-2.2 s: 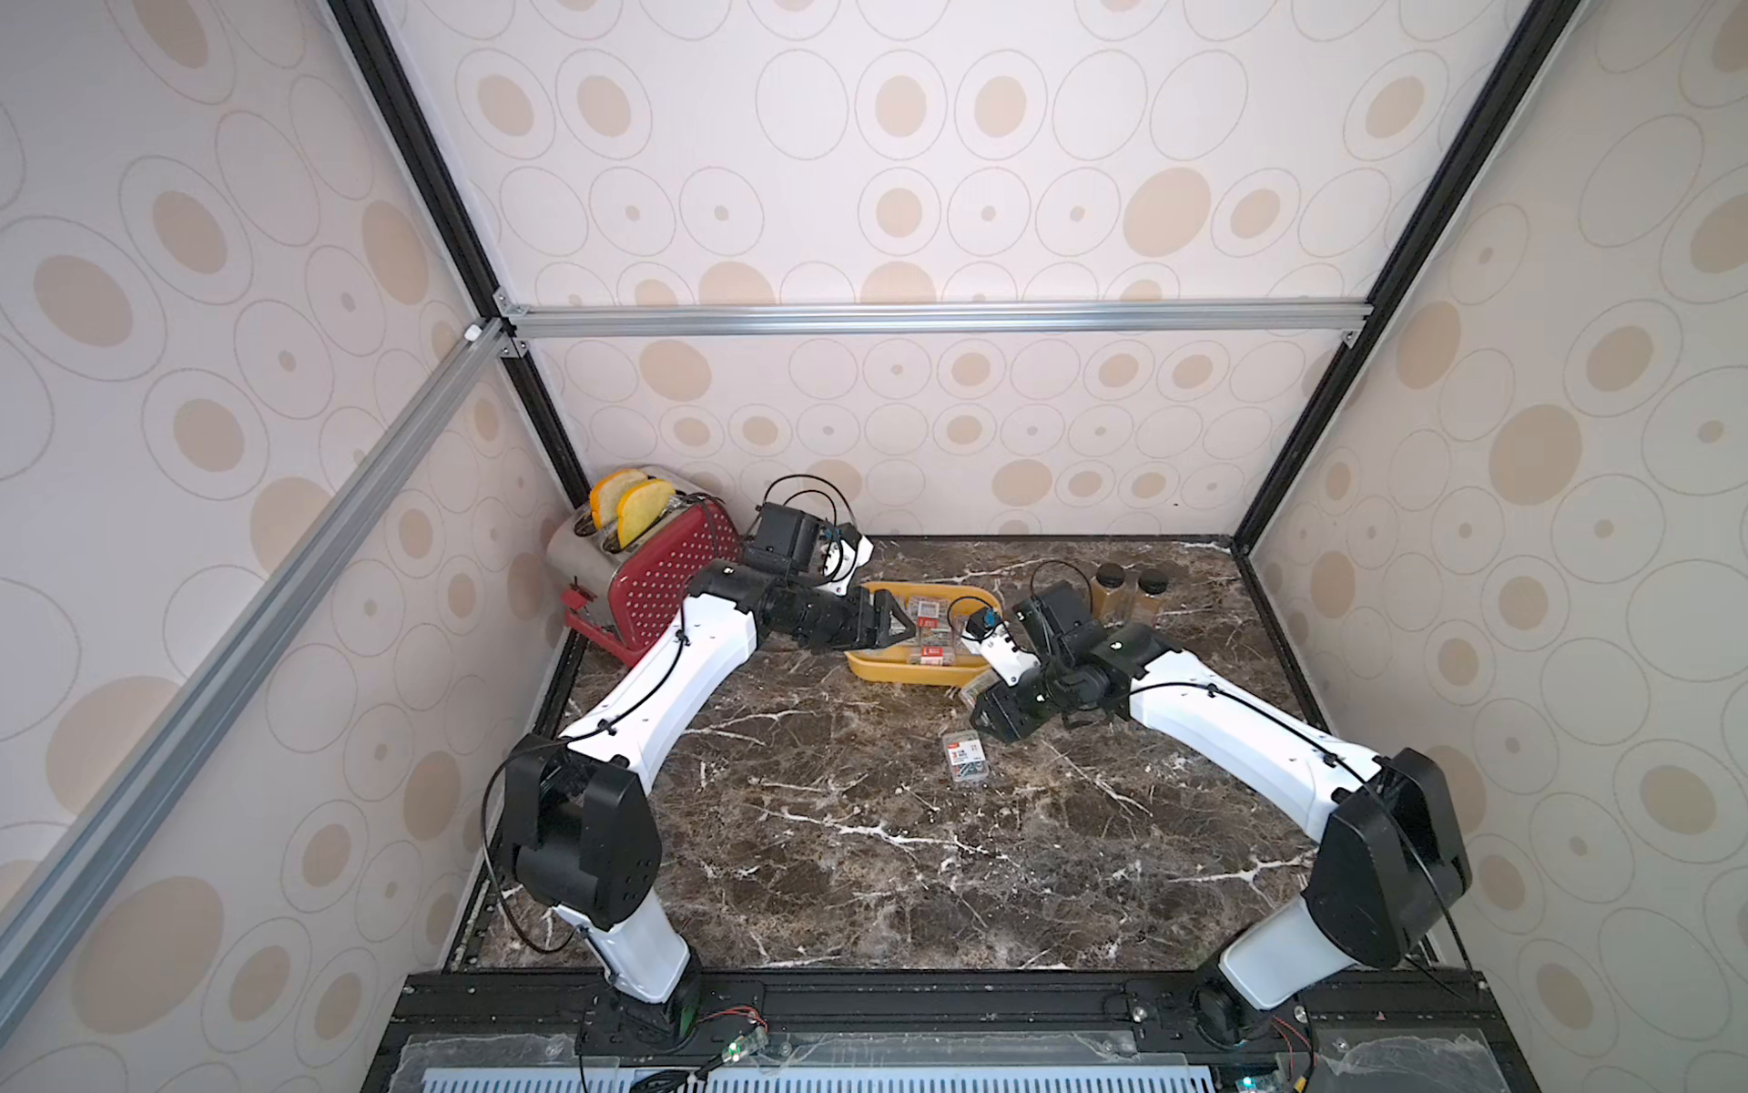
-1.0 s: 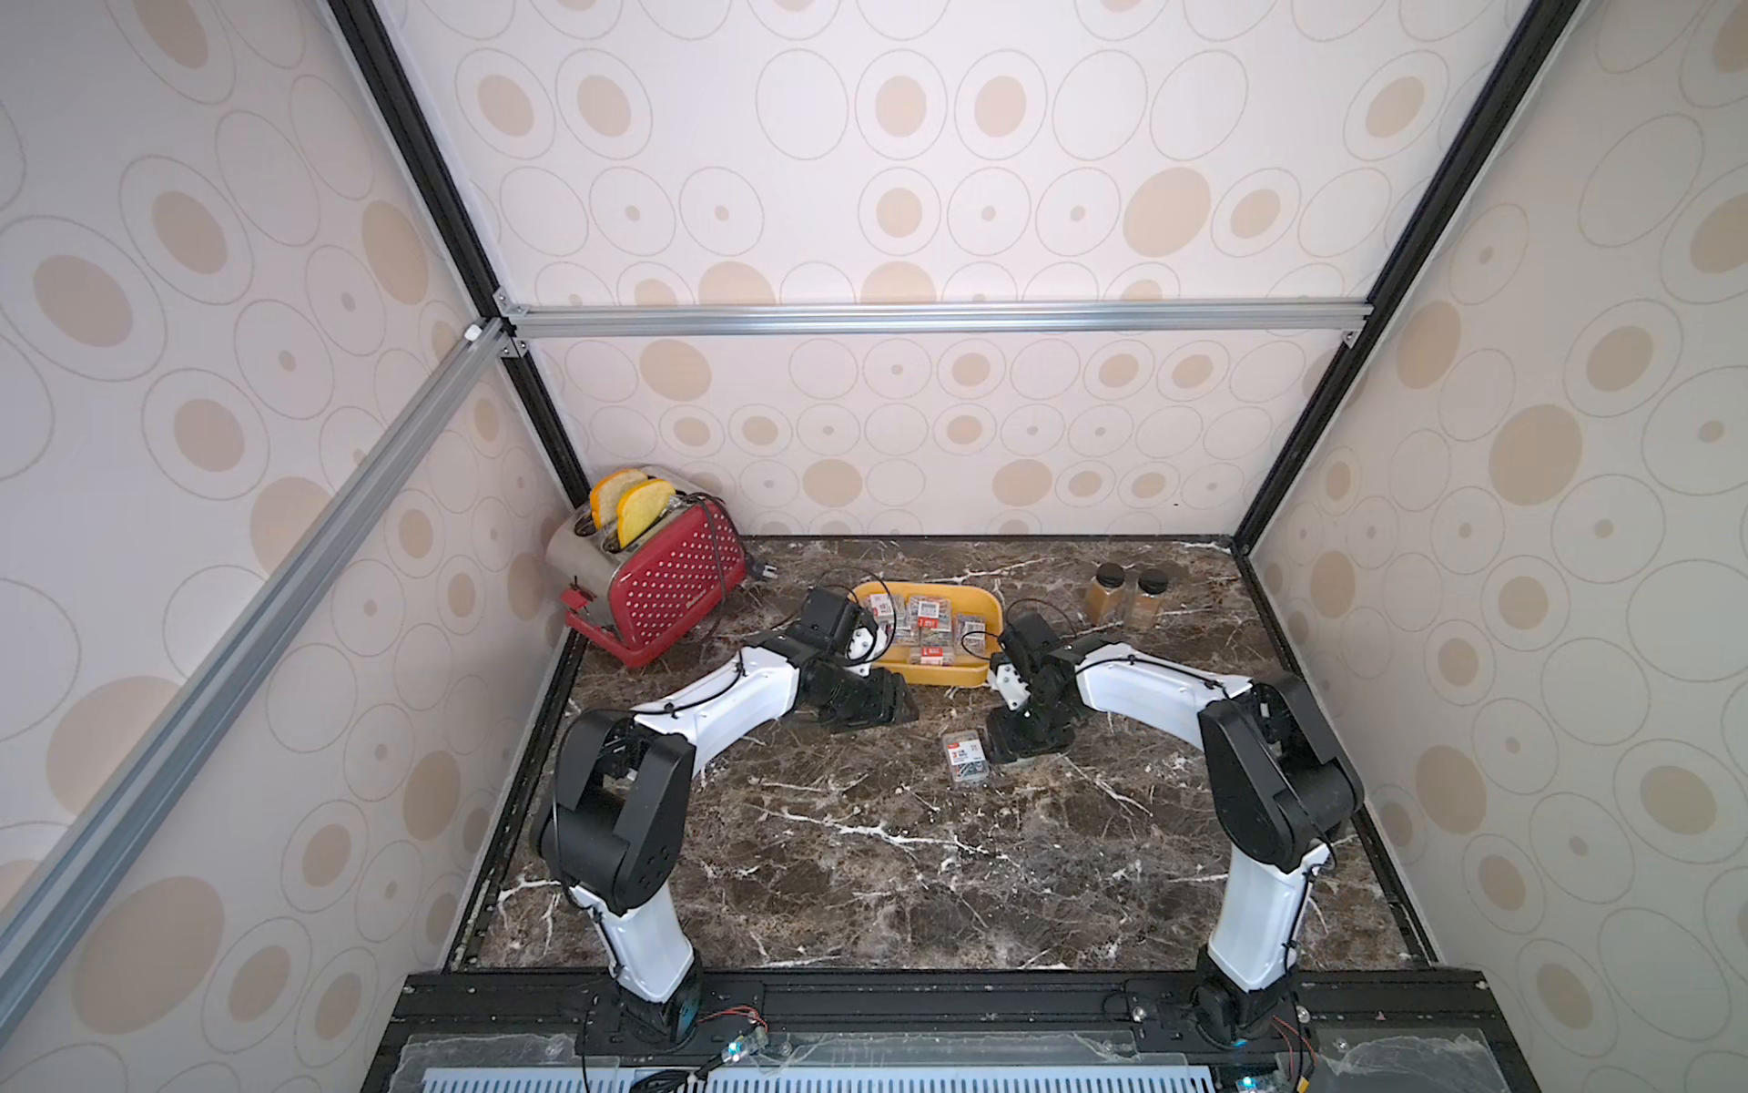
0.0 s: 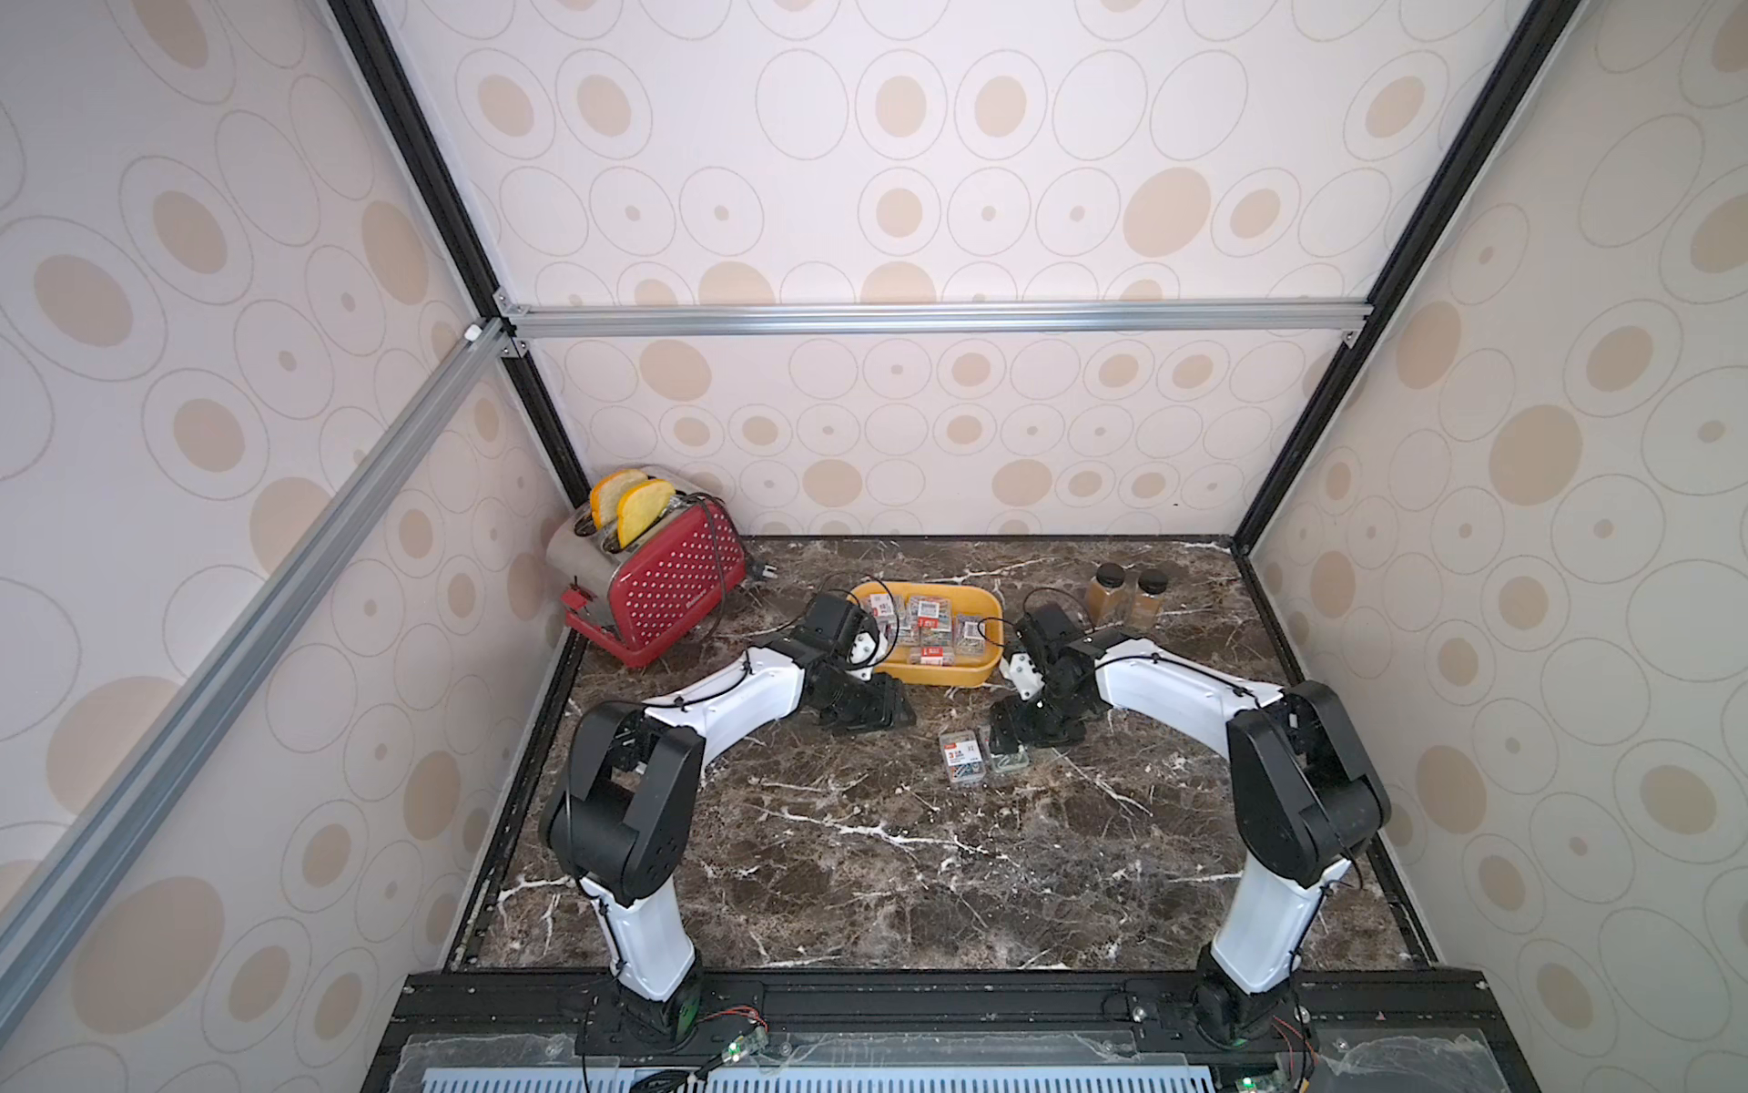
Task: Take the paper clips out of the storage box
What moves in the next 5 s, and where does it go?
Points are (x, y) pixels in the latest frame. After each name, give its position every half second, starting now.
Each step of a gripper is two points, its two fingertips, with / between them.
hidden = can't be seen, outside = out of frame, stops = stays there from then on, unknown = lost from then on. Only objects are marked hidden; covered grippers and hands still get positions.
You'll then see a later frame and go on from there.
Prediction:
robot's left gripper: (880, 727)/(915, 722) (886, 734)/(903, 732) (897, 765)/(910, 763) (913, 759)/(927, 758) (916, 760)/(930, 758) (920, 752)/(934, 751) (917, 751)/(933, 750) (900, 748)/(925, 748) (882, 642)/(931, 643) (883, 646)/(937, 649) (899, 644)/(957, 653)
robot's right gripper: (992, 748)/(1037, 743) (1021, 722)/(1061, 719) (1031, 731)/(1061, 728) (1021, 741)/(1050, 738) (1013, 746)/(1042, 742) (1010, 754)/(1040, 751) (1010, 757)/(1040, 753) (1014, 742)/(1049, 737) (1008, 696)/(1064, 685) (1012, 691)/(1074, 678) (1020, 684)/(1082, 672)

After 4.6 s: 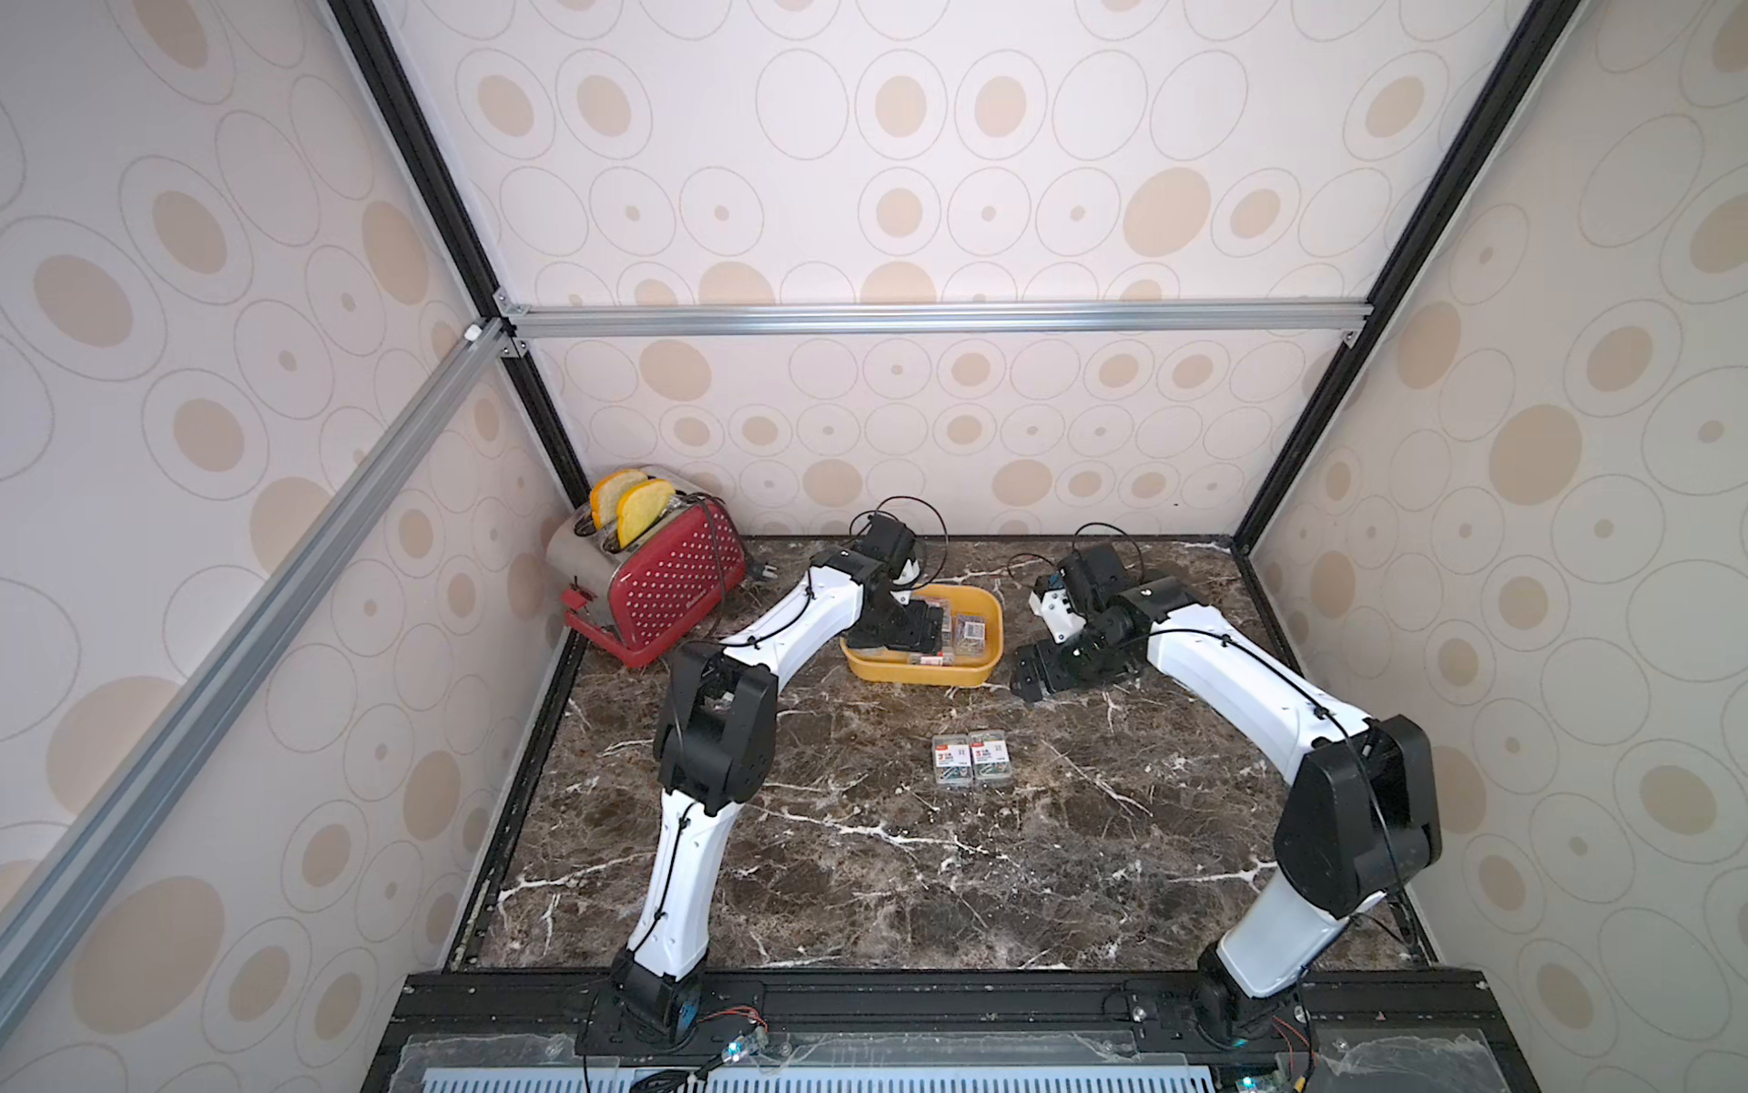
small clear paper clip box: (931, 650) hidden hidden (931, 653) (931, 634) (935, 637) (942, 650) (945, 650) (953, 637) (967, 615) (964, 590)
robot's left gripper: (885, 643)/(940, 646) (899, 647)/(958, 658) (913, 649)/(953, 657) (912, 649)/(952, 658) (912, 611)/(954, 610) (923, 632)/(962, 622) (933, 639)/(970, 625) (937, 644)/(972, 629) (933, 637)/(968, 620) (895, 604)/(923, 587) (906, 588)/(927, 573)
robot's right gripper: (1014, 689)/(1076, 675) (1021, 684)/(1083, 671) (1022, 683)/(1084, 671) (1020, 681)/(1082, 671) (1015, 678)/(1075, 668) (996, 667)/(1049, 656) (969, 657)/(1003, 642) (949, 656)/(964, 644) (953, 648)/(961, 643) (967, 627)/(975, 626) (966, 604)/(971, 606)

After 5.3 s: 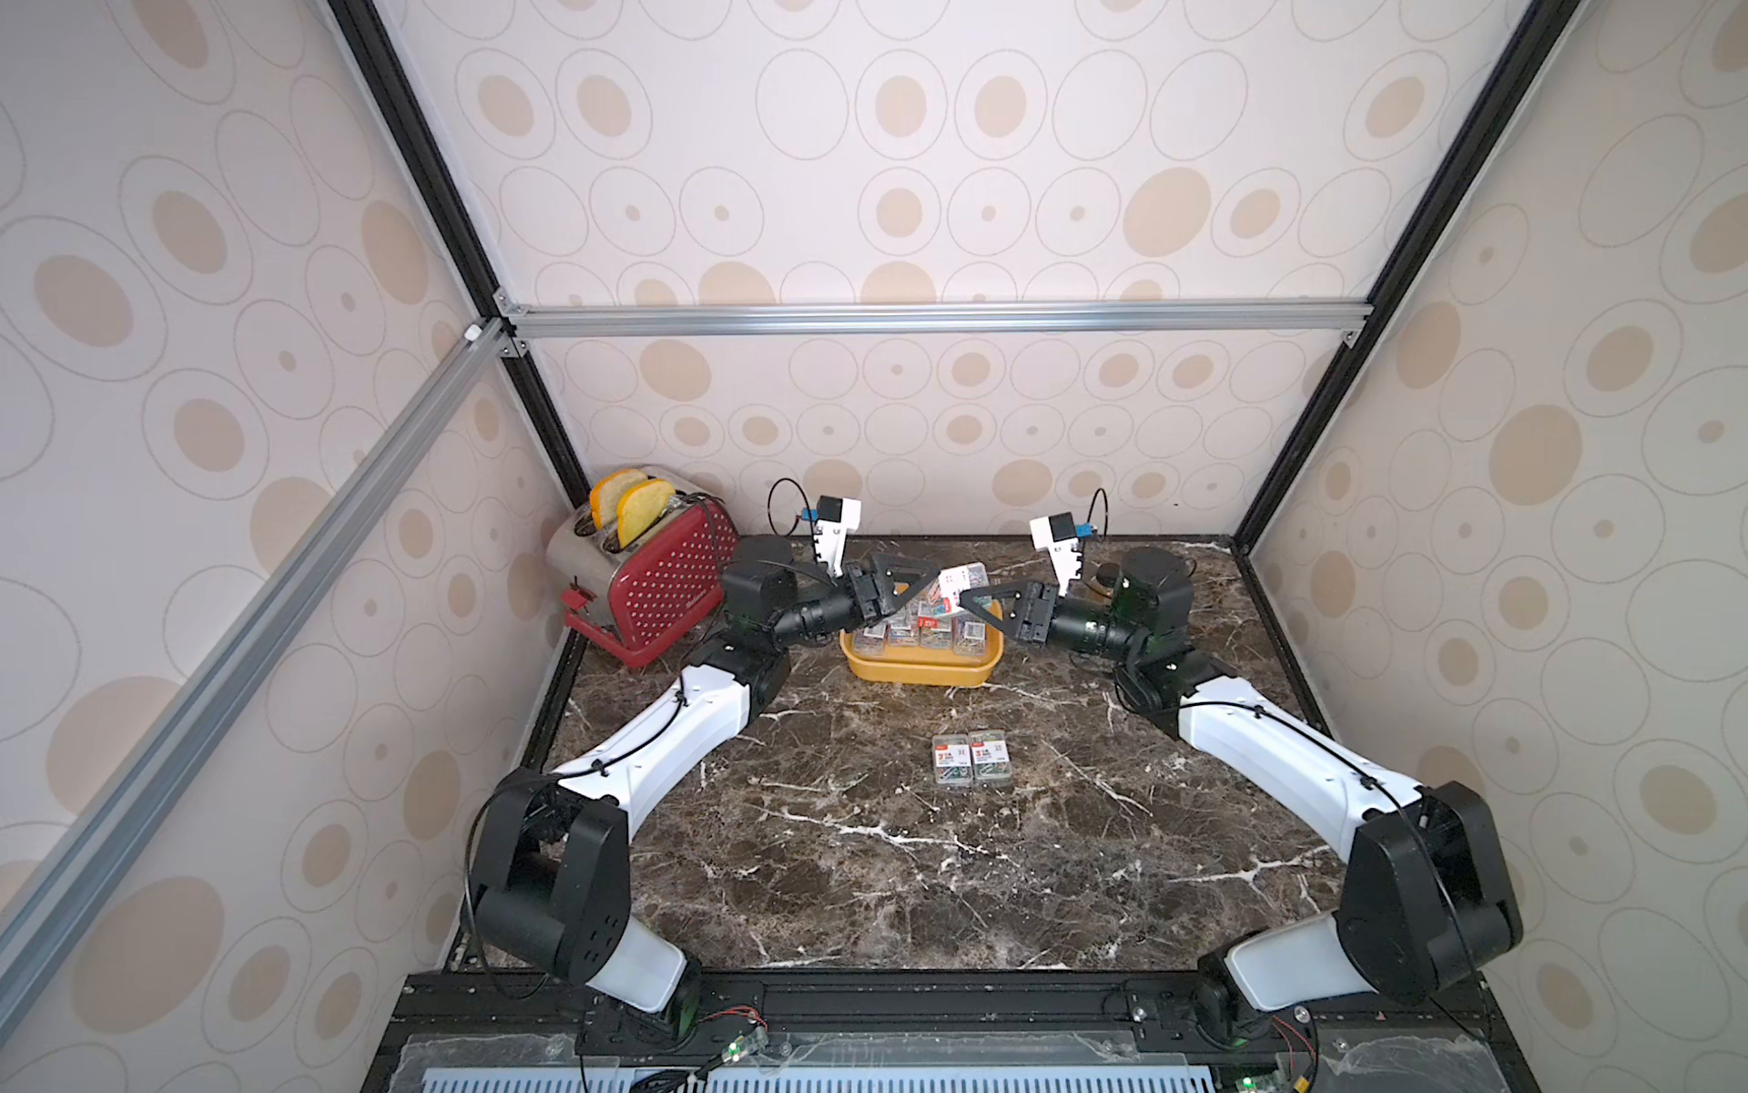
small clear paper clip box: (961, 582) (961, 575) (961, 572) (959, 584) (948, 620) (937, 657) (929, 686) (933, 689) (937, 692) (944, 692) (988, 681)
robot's left gripper: (922, 582)/(938, 570) (930, 575)/(940, 568) (933, 573)/(939, 569) (936, 585)/(943, 581) (922, 582)/(929, 577) (915, 633)/(925, 629) (915, 674)/(925, 672) (928, 690)/(938, 689) (930, 684)/(941, 683) (930, 680)/(947, 677) (908, 647)/(941, 641)
robot's right gripper: (963, 598)/(966, 601) (959, 589)/(961, 592) (959, 585)/(961, 590) (954, 589)/(959, 597) (961, 606)/(974, 614) (978, 669)/(1008, 646) (950, 731)/(978, 676) (936, 732)/(960, 677) (937, 729)/(953, 693) (943, 724)/(961, 690) (981, 712)/(1005, 685)

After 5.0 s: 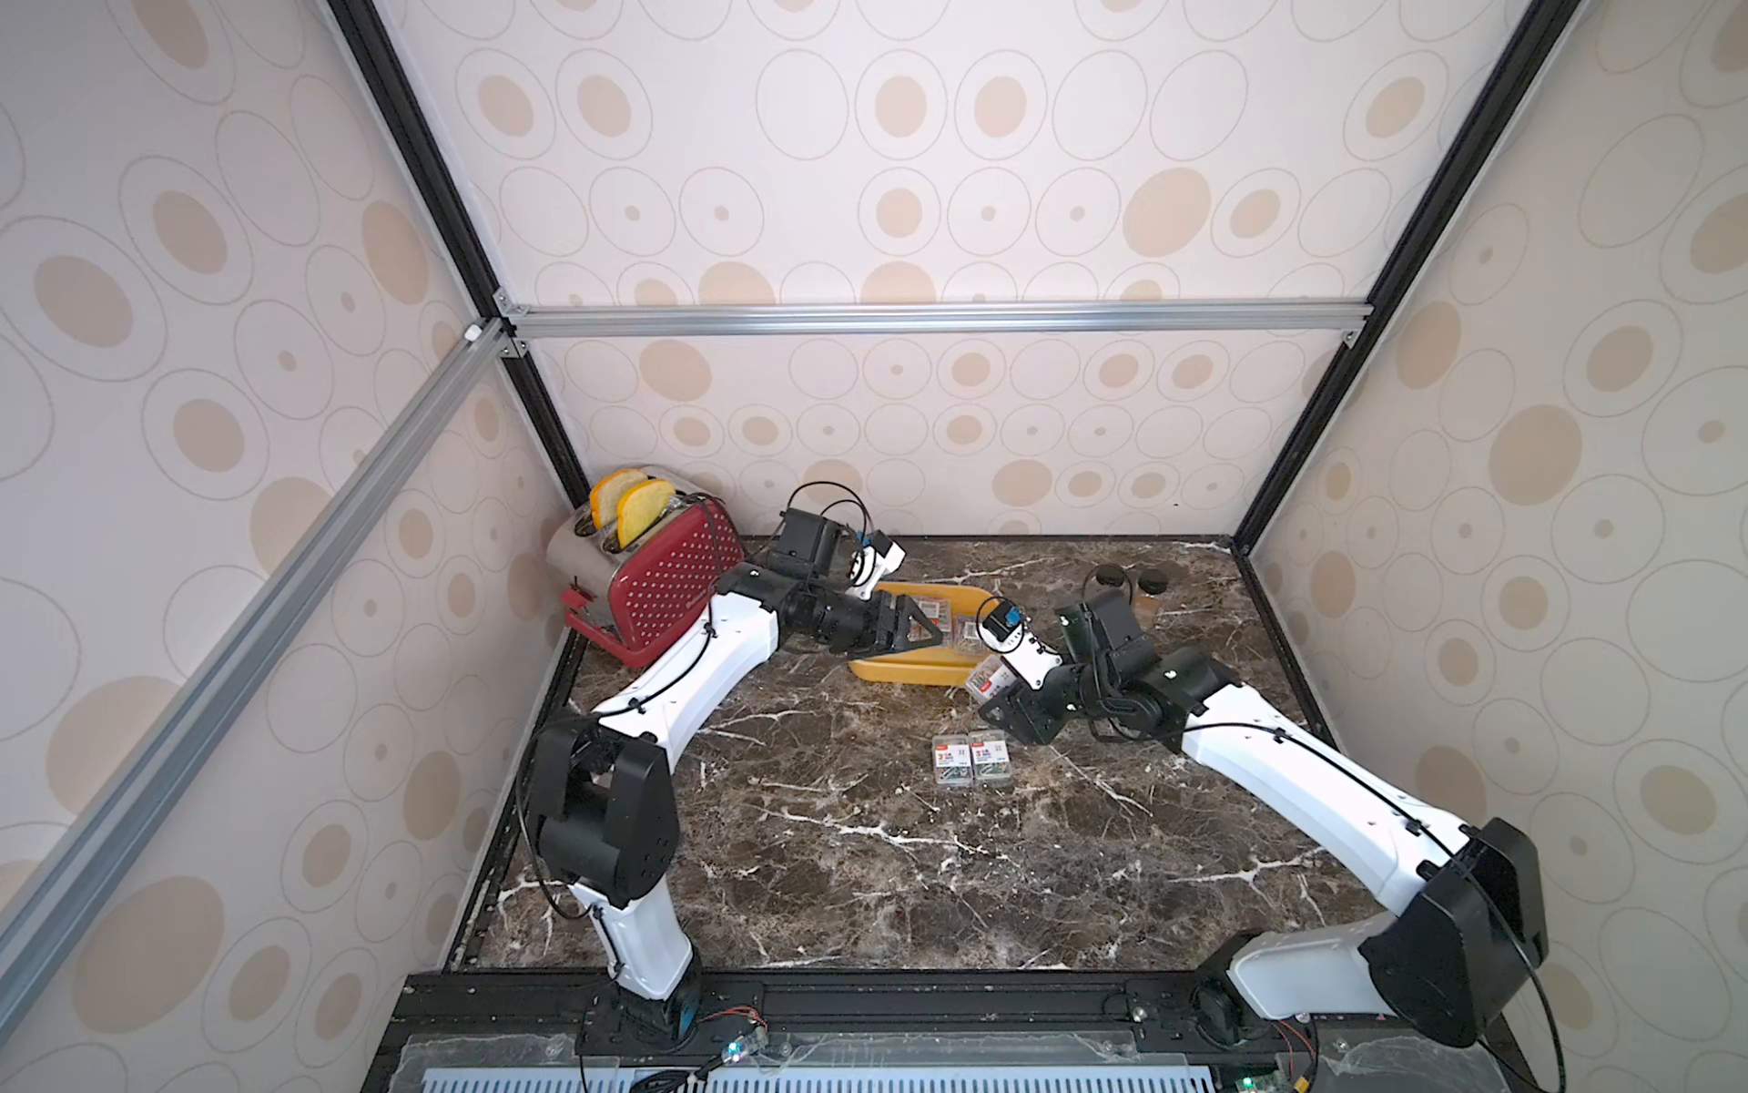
small clear paper clip box: (991, 680) (1023, 709) hidden (1030, 749) stops
robot's left gripper: (905, 644)/(938, 638) (887, 647)/(921, 638) (881, 661)/(916, 652) (881, 663)/(916, 654) (881, 663)/(916, 655) (882, 664)/(918, 656) (883, 666)/(919, 658) (886, 688)/(911, 683) (893, 740)/(915, 738) (897, 770)/(917, 768) (901, 771)/(923, 770)
robot's right gripper: (983, 713)/(1008, 686) (1011, 732)/(1042, 718) (1023, 753)/(1057, 746) (1015, 756)/(1050, 751) (1016, 762)/(1050, 759) (1016, 761)/(1052, 758) (1015, 759)/(1057, 756) (1049, 731)/(1083, 731) (1054, 746)/(1086, 746) (1045, 752)/(1075, 752) (1043, 754)/(1074, 754)

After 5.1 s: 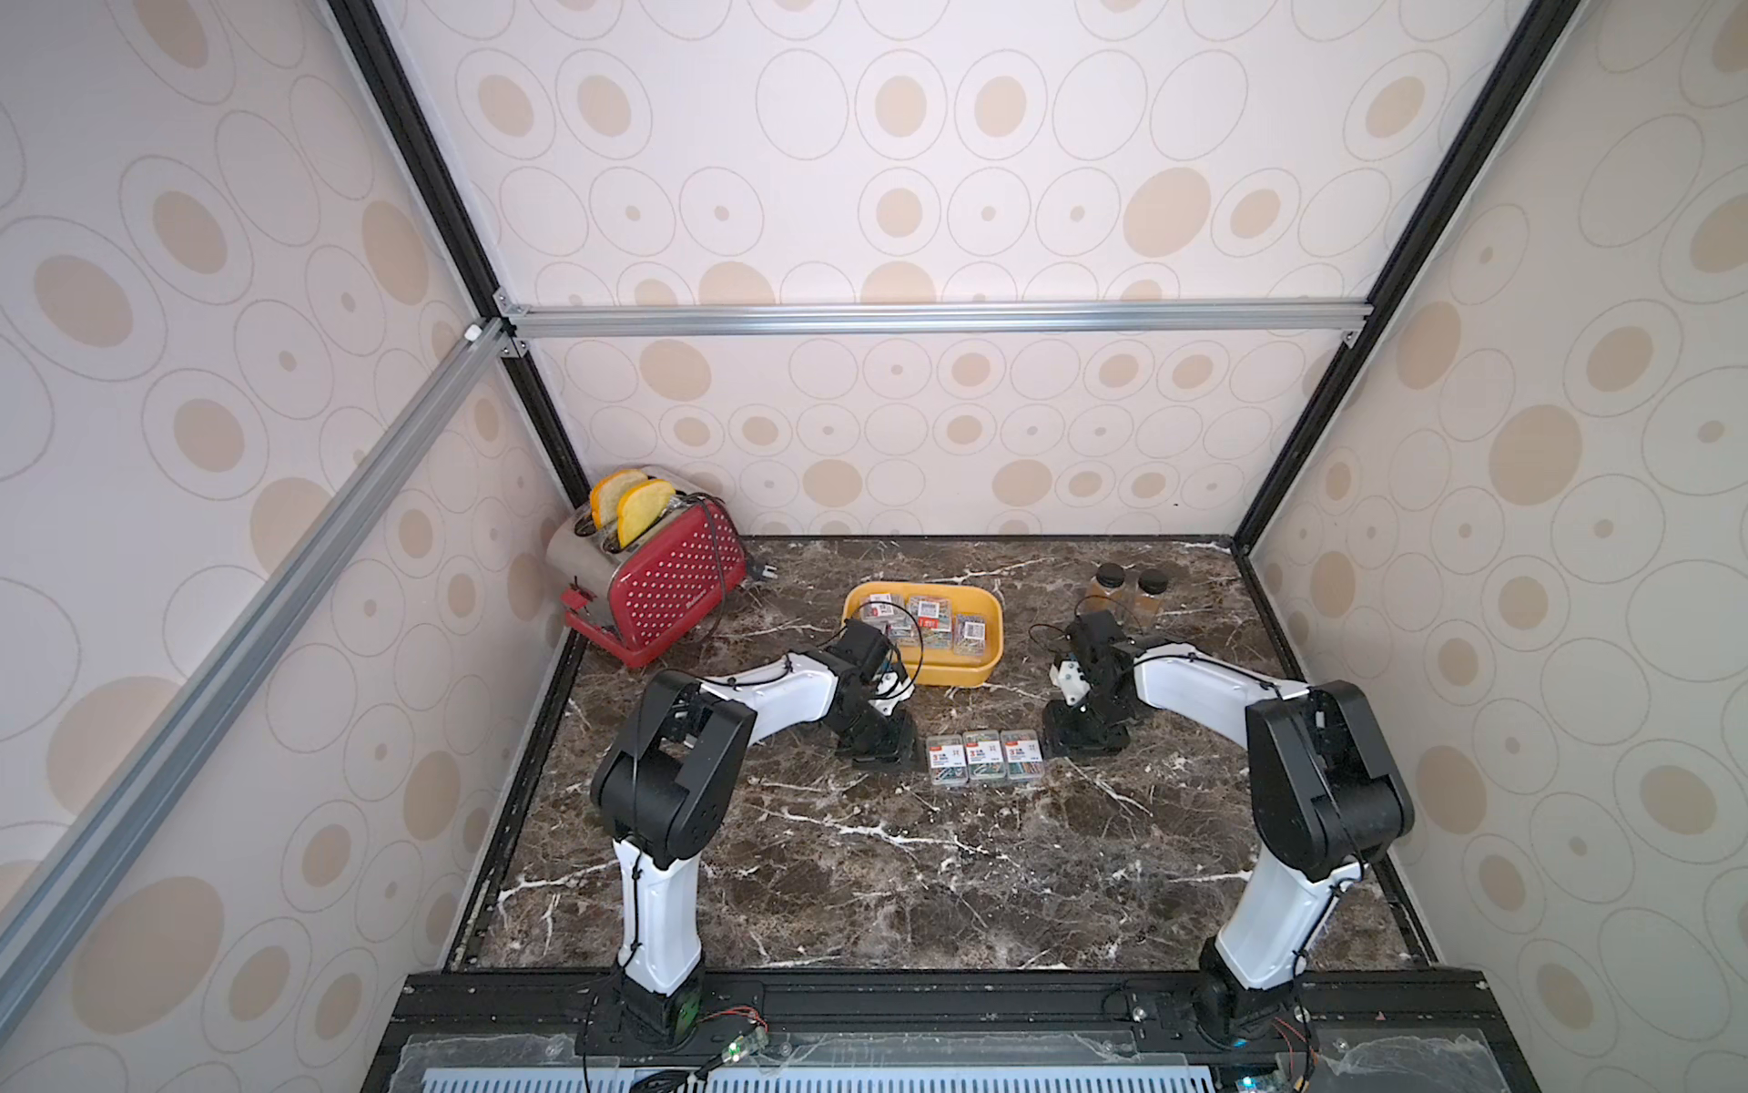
robot's left gripper: (900, 770)/(924, 769) (882, 739)/(922, 742) (835, 635)/(892, 641) (827, 605)/(889, 609) (841, 608)/(899, 612) (889, 595)/(945, 603) (898, 592)/(953, 604) (906, 595)/(958, 607) (911, 612)/(963, 625) stops
robot's right gripper: (1042, 754)/(1075, 754) (1045, 735)/(1094, 733) (1035, 704)/(1099, 698) (1040, 690)/(1104, 684) stops

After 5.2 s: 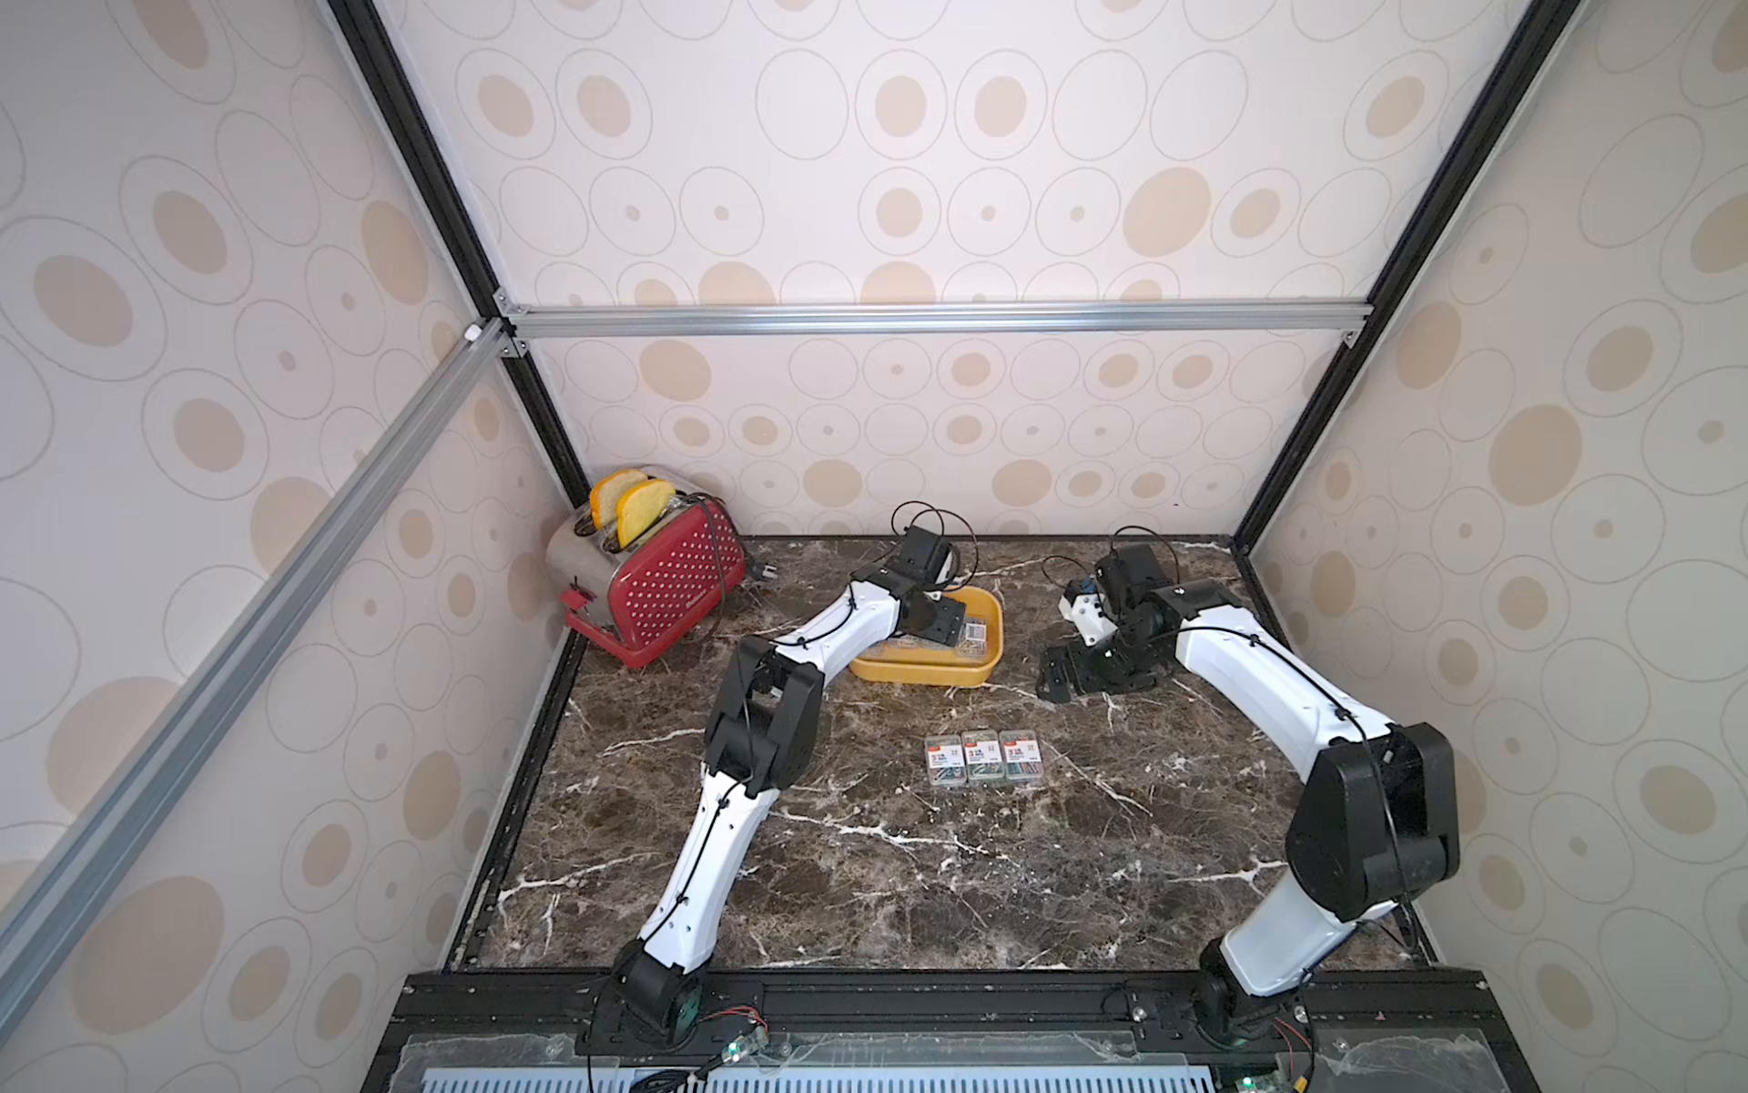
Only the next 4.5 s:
red-labelled paper clip box: hidden hidden hidden (930, 674) (939, 671) (943, 668) (945, 664) (958, 664) (972, 648) (980, 637)
robot's left gripper: (913, 616)/(956, 627) (908, 626)/(952, 633) (912, 666)/(954, 663) (918, 676)/(958, 666) (925, 673)/(964, 661) (936, 673)/(971, 656) (940, 671)/(974, 653) (916, 647)/(958, 631) (861, 614)/(905, 616) (880, 637)/(928, 660)
robot's right gripper: (1040, 692)/(1101, 684) (1025, 686)/(1080, 674) (979, 700)/(1021, 665) (949, 703)/(984, 663) (936, 700)/(967, 664) (935, 684)/(962, 653) (940, 673)/(957, 653) (949, 675)/(967, 660) (985, 647)/(1003, 648) (985, 625)/(996, 646)

